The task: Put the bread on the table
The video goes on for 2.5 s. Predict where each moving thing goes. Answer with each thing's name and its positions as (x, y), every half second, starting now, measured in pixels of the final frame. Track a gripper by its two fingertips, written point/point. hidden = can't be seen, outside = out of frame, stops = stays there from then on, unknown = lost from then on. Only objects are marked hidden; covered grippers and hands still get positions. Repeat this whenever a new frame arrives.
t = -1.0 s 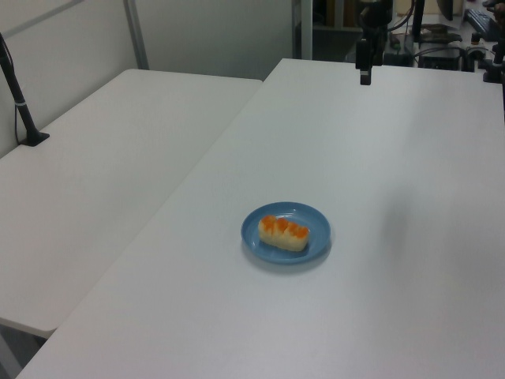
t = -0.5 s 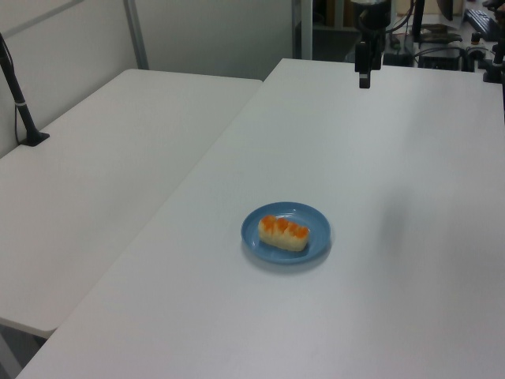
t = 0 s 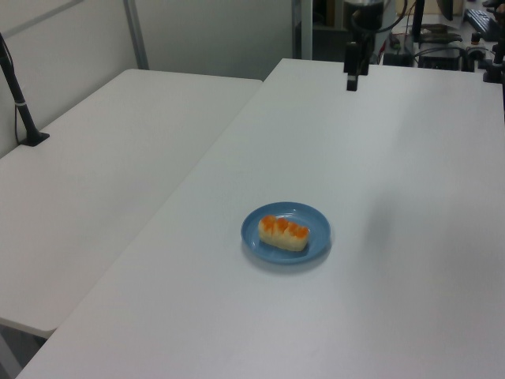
bread roll: (283, 234) (283, 234) (283, 233) (280, 228) (287, 193) (354, 165)
robot gripper: (351, 89)/(364, 73) (307, 161)/(319, 140) (286, 226)/(300, 203) (277, 234)/(288, 219) (289, 193)/(295, 183) (360, 161)/(359, 152)

